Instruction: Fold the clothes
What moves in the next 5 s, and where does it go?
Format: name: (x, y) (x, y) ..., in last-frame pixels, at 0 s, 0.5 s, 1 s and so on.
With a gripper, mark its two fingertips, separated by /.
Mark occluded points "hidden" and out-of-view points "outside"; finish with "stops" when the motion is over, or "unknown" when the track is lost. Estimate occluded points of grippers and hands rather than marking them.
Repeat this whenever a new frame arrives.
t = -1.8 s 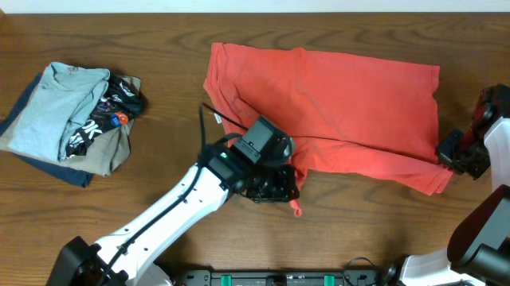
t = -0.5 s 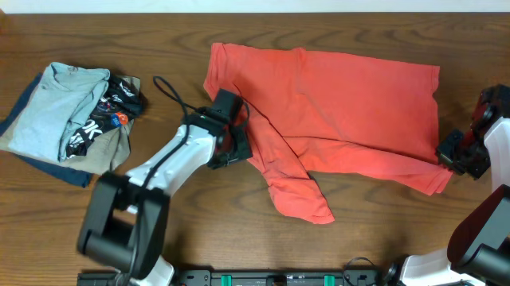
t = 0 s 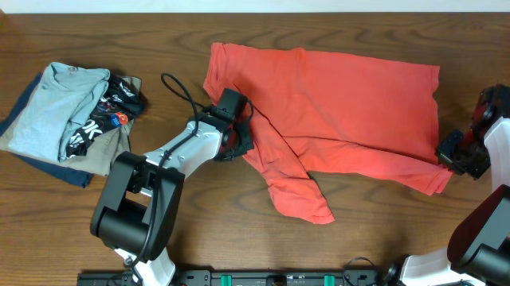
red t-shirt: (324, 121) (311, 119) (311, 120) (312, 120) (312, 121) (313, 118) (298, 109) (293, 154) (306, 143) (309, 70) (283, 20)
robot's left gripper: (240, 147)/(241, 147) (166, 109)/(179, 101) (188, 169)/(211, 160) (206, 174)/(223, 168) (208, 181)/(208, 181) (190, 151)/(191, 150) (149, 108)/(150, 108) (124, 124)/(125, 124) (161, 82)/(162, 82) outside (124, 20)/(125, 20)
robot's right gripper: (448, 167)/(449, 168) (447, 166)/(449, 168) (445, 166)/(447, 168) (444, 167)/(447, 169) (445, 169)/(446, 169) (442, 169)/(442, 169) (488, 123)/(488, 123) outside (484, 79)/(484, 79) outside outside

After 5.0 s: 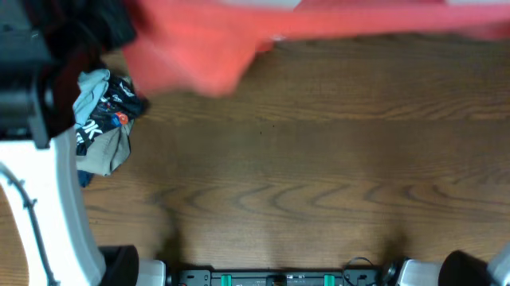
red t-shirt: (283, 20) (312, 103) (311, 132) (309, 124) (309, 118) stops
robot's left gripper: (124, 20)/(125, 20) (187, 156)/(188, 156) (183, 214)/(183, 214) (192, 161)/(193, 160) (198, 137)/(199, 137) (188, 134)/(202, 123) (217, 145)/(238, 140) (248, 168)/(269, 171) (252, 168)/(256, 169) (252, 140)/(253, 140) (211, 126)/(230, 126)
robot's right gripper: outside (454, 153)/(454, 153) (457, 198)/(457, 198) (463, 163)/(463, 163) (451, 123)/(451, 123) (428, 131)/(439, 139) (424, 152)/(427, 154) stops

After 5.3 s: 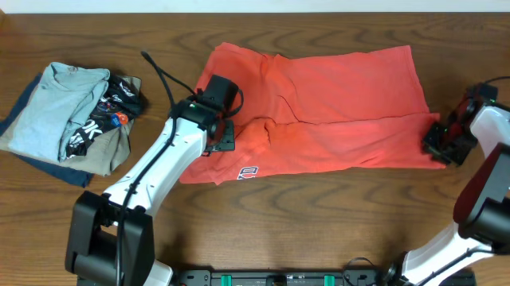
red t-shirt: (309, 114) (310, 117) (312, 129) (314, 141) (316, 148) stops
robot's left gripper: (201, 141)/(224, 140) (181, 154)/(207, 146) (186, 176)/(212, 167) (186, 193)/(200, 189) (181, 207)/(197, 201) (182, 119)/(214, 112) (195, 70)/(223, 67) (207, 80)/(227, 78) (219, 86)/(220, 86) (211, 87)/(212, 87) (211, 97)/(212, 97)
robot's right gripper: (425, 151)/(432, 156) (439, 146)/(448, 153) (433, 161)/(437, 163) (448, 187)/(448, 187) (453, 197)/(454, 198) (458, 136)/(480, 153) (438, 142)/(459, 158) (438, 143)/(457, 158) (441, 142)/(456, 153) (433, 107)/(449, 115) (414, 93)/(433, 100)

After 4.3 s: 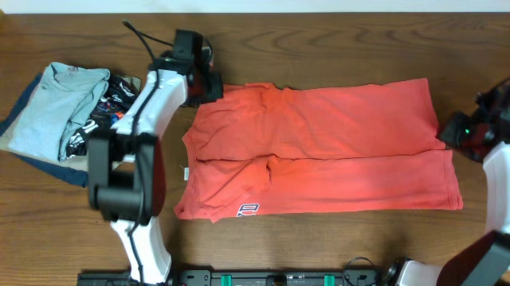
red t-shirt: (317, 149) (317, 149) (317, 149) (317, 150) (318, 151) (320, 154) (320, 154) (320, 154) (320, 153) (320, 155) (320, 161)
robot's left gripper: (214, 93)/(215, 93) (211, 92)/(212, 92) (211, 98)/(212, 97) (210, 98)/(211, 98) (191, 99)/(192, 99) (190, 86)/(207, 80) (230, 74)/(250, 71) (248, 88)/(267, 87) (260, 89)/(261, 89) (254, 69)/(255, 68) (246, 87)/(247, 87)
robot's right gripper: (439, 126)/(455, 136) (419, 93)/(438, 100) (416, 76)/(435, 83) (422, 81)/(422, 81) (451, 85)/(451, 85) (465, 97)/(465, 97) (463, 98)/(463, 98) (463, 98)/(463, 98) (463, 98)/(463, 98) (463, 98)/(463, 98) (466, 105)/(466, 105)

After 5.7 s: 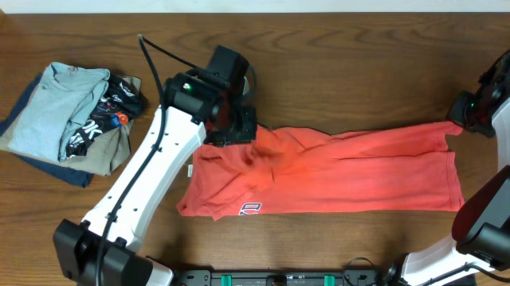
red t-shirt: (320, 169) (320, 170) (320, 170) (320, 171) (320, 172) (321, 175) (323, 178) stops
robot's left gripper: (239, 135)/(249, 135) (204, 139)/(230, 135) (211, 146)/(233, 141) (219, 144)/(220, 144) (201, 134)/(202, 134) (198, 170)/(199, 170) (198, 193)/(199, 192) (203, 194)/(204, 194) (201, 189)/(202, 188) (204, 180)/(204, 180) (200, 172)/(207, 169)
robot's right gripper: (460, 118)/(460, 118) (460, 119)/(460, 119) (460, 120)/(460, 120) (459, 121)/(459, 121) (463, 125)/(463, 125) (481, 141)/(481, 141) (479, 145)/(479, 145) (480, 151)/(480, 151) (478, 171)/(480, 173) (464, 165)/(469, 168) (446, 175)/(450, 179)

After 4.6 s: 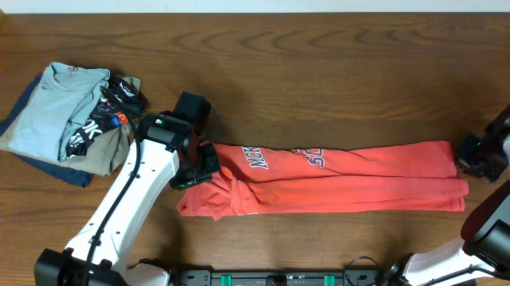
red t-shirt: (322, 180) (322, 180) (322, 180) (322, 180) (322, 180) (322, 180) (322, 179) (320, 179) (318, 178) (311, 177) (299, 178)
robot's left gripper: (205, 175)/(206, 175) (192, 170)/(208, 165) (192, 163)/(205, 158) (191, 166)/(205, 161) stops
robot's right gripper: (458, 168)/(461, 171) (445, 175)/(450, 179) (445, 173)/(451, 177) (442, 158)/(459, 165) (432, 172)/(455, 177) (432, 171)/(460, 177) (432, 173)/(455, 178) (441, 172)/(441, 172) (449, 152)/(449, 152) (385, 152)/(385, 152) (348, 157)/(348, 157)

